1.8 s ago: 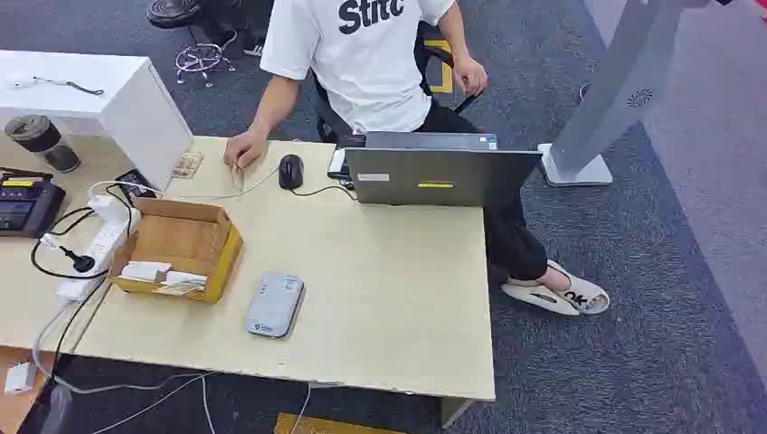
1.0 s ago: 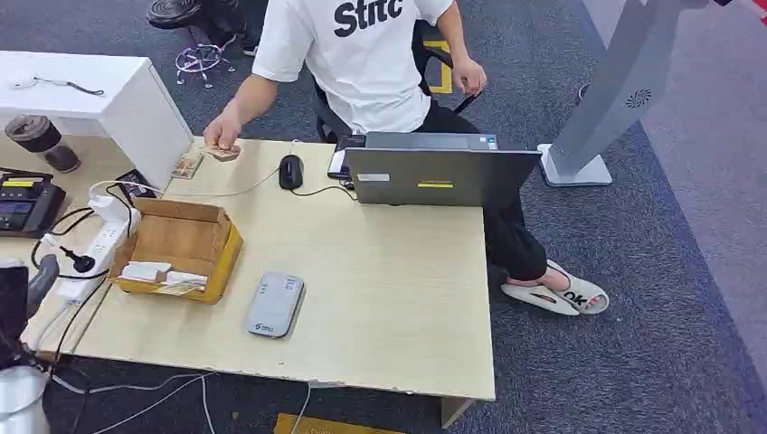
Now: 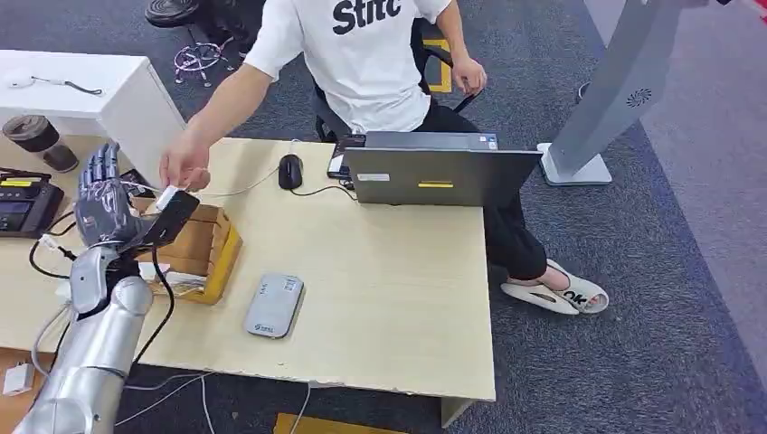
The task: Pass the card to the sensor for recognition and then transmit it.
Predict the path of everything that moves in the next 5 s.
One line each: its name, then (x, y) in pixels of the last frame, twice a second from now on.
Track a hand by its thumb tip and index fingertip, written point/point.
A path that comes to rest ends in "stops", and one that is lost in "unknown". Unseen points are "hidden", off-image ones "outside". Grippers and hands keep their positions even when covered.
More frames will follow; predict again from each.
brown printed card: (159, 189) (166, 186) (173, 183) (215, 199) (265, 225) (267, 236) (266, 242) (276, 254) (284, 268) (274, 282) (269, 287)
robot hand: (149, 204)/(115, 144) (160, 198)/(133, 156) (171, 192)/(151, 168) (212, 205)/(200, 188) (259, 230)/(255, 211) (262, 240)/(260, 222) (262, 247)/(262, 228) (272, 258)/(273, 239) (279, 272)/(281, 253) (269, 287)/(273, 268) (265, 292)/(268, 273)
human hand on the left: (175, 187)/(164, 183) (195, 173)/(185, 171) (215, 158)/(206, 158) (230, 157)/(221, 159) stops

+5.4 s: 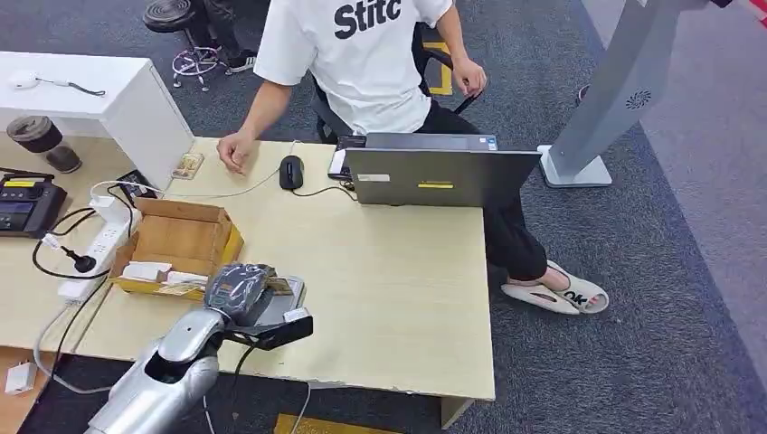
brown printed card: (272, 285) (261, 267) (224, 193) (195, 149) (189, 129) (226, 155) (237, 169) stops
robot hand: (268, 290)/(271, 271) (256, 271)/(257, 253) (217, 198)/(214, 178) (191, 159)/(180, 124) (174, 147)/(153, 90) (170, 183)/(147, 103) (170, 215)/(158, 130) (194, 274)/(191, 195) (193, 307)/(194, 230) (186, 334)/(189, 257) (150, 328)/(146, 251)
human hand on the left: (237, 163)/(231, 169) (236, 159)/(227, 162) (224, 154)/(204, 156) (200, 141)/(180, 139) (193, 133)/(176, 130) (222, 148)/(211, 155) (224, 160)/(213, 175) (219, 184)/(188, 197) (213, 195)/(182, 206) (206, 201)/(181, 212) (207, 201)/(181, 217)
human hand on the right: (458, 88)/(467, 95) (458, 87)/(467, 94) (457, 85)/(466, 93) (457, 85)/(467, 92) (458, 85)/(467, 92) (469, 96)/(477, 103) (484, 110)/(490, 118) stops

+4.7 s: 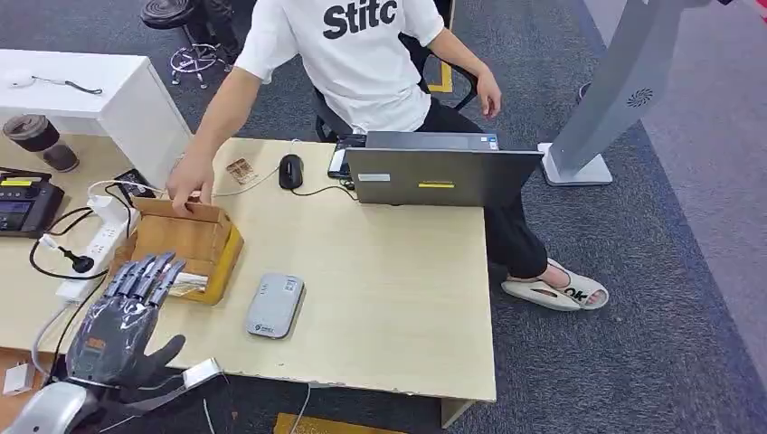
robot hand: (181, 338)/(183, 263) (129, 321)/(121, 243) (117, 319)/(103, 243) (142, 317)/(132, 249) (166, 315)/(161, 255) (181, 310)/(178, 255) (177, 306)/(176, 249) (171, 305)/(171, 247) (175, 303)/(176, 283) (177, 297)/(176, 281) (166, 285)/(164, 267)

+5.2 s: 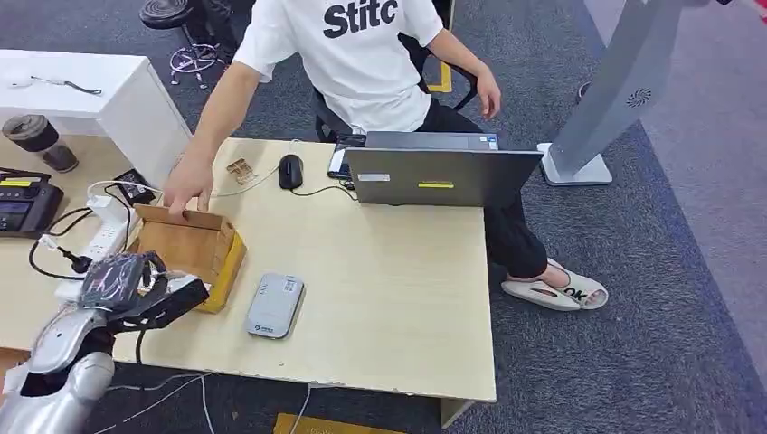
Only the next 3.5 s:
pale printed card: (165, 276) (134, 209) (171, 196) (207, 183) (235, 169) (227, 158) (221, 153) (217, 146)
robot hand: (162, 281)/(159, 261) (134, 228)/(131, 207) (109, 234)/(99, 220) (85, 241)/(68, 232) (52, 265)/(29, 257) outside outside outside
human hand on the left: (203, 210)/(175, 221) (144, 194)/(114, 197) (177, 184)/(153, 184) (210, 173)/(193, 172) (234, 160)/(222, 158) (223, 149)/(210, 150) (220, 147)/(205, 148) (221, 142)/(201, 140)
human hand on the right: (483, 111)/(490, 119) (483, 111)/(490, 119) (483, 111)/(489, 119) (482, 111)/(488, 119) (483, 111)/(489, 118) (418, 109)/(415, 118) (366, 125)/(357, 136) (388, 121)/(388, 129)

